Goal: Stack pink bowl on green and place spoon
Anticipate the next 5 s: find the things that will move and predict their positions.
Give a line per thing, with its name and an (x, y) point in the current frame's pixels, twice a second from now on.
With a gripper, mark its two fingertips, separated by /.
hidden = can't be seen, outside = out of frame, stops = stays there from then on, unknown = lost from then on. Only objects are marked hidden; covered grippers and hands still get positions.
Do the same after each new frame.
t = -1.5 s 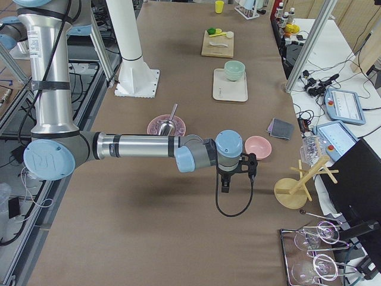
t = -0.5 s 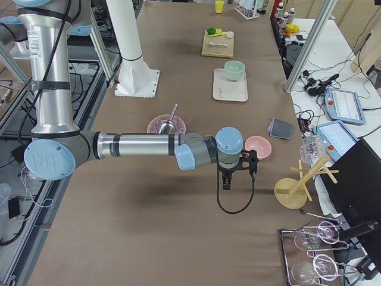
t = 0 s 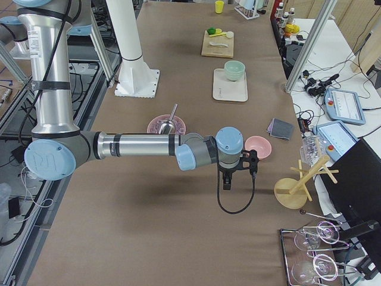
robot's right gripper: (227, 165)/(227, 185) (227, 165)/(227, 185) (227, 165)/(227, 185) (227, 165)/(227, 186) (227, 165)/(227, 185) (227, 165)/(227, 185) (231, 164)/(231, 184) (234, 160)/(235, 179) (248, 149)/(248, 167) (253, 149)/(253, 165) (254, 145)/(254, 160)

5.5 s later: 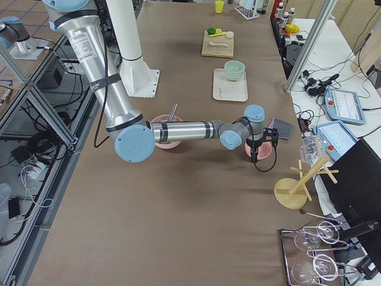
small pink bowl: (258, 147) (256, 148) (254, 147) (255, 132) (256, 117) (257, 103) (257, 100) (257, 98) stops
robot's left gripper: outside outside outside outside (225, 4)/(224, 8) (223, 18)/(222, 24) (220, 34)/(220, 40) (220, 39)/(219, 45) (221, 42)/(220, 47) stops
robot's right gripper: (254, 147)/(254, 162) (253, 154)/(253, 162) (254, 156)/(254, 157) (258, 135)/(257, 136) (255, 120)/(255, 121) (253, 112)/(253, 113) (253, 108)/(253, 109) stops

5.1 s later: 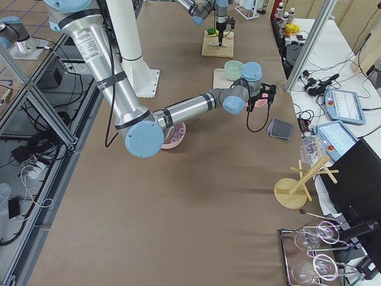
small pink bowl: (256, 97) (253, 86) (250, 75) (244, 69) (238, 64) (235, 63) stops
white spoon: (218, 44) (221, 37) (225, 31) (225, 29) (226, 26) (226, 26) (227, 26) (227, 26) (229, 27) (232, 29) (235, 31)
robot's left gripper: (221, 44)/(220, 47) (221, 44)/(221, 45) (227, 31)/(227, 32) (229, 26)/(229, 27) (229, 26)/(229, 27) (229, 26)/(229, 27) (229, 26)/(229, 27) (229, 27)/(229, 27) (229, 27)/(229, 27) (230, 27)/(230, 28) (237, 36)/(237, 37)
robot's right gripper: (252, 107)/(252, 107) (251, 101)/(251, 102) (247, 84)/(247, 85) (240, 72)/(240, 72) (236, 67)/(236, 68) (233, 70)/(233, 70) (234, 69)/(234, 69) (235, 68)/(234, 69) (234, 68)/(234, 70) (238, 62)/(236, 74) (242, 63)/(240, 76)

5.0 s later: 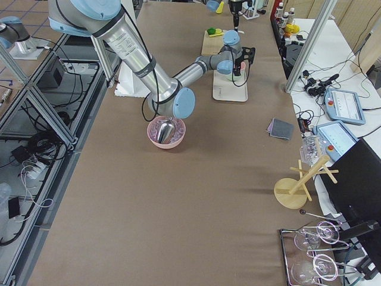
white spoon: (235, 31) hidden hidden hidden hidden (240, 66) stops
robot's left gripper: (236, 34)/(237, 35) (243, 50)/(244, 51) (244, 59)/(245, 60) (242, 61)/(242, 62) (247, 42)/(249, 44) (248, 13)/(249, 15) (236, 0)/(235, 6) (225, 1)/(224, 7) (223, 1)/(222, 8) outside/(223, 4) outside/(223, 2)
robot's right gripper: (242, 62)/(240, 75) (244, 65)/(242, 78) (245, 66)/(243, 79) (246, 68)/(243, 81) (250, 75)/(248, 88) (257, 113)/(257, 128) (241, 163)/(244, 180) (232, 184)/(233, 204) (230, 170)/(230, 190) (228, 167)/(227, 187) (227, 169)/(227, 189)

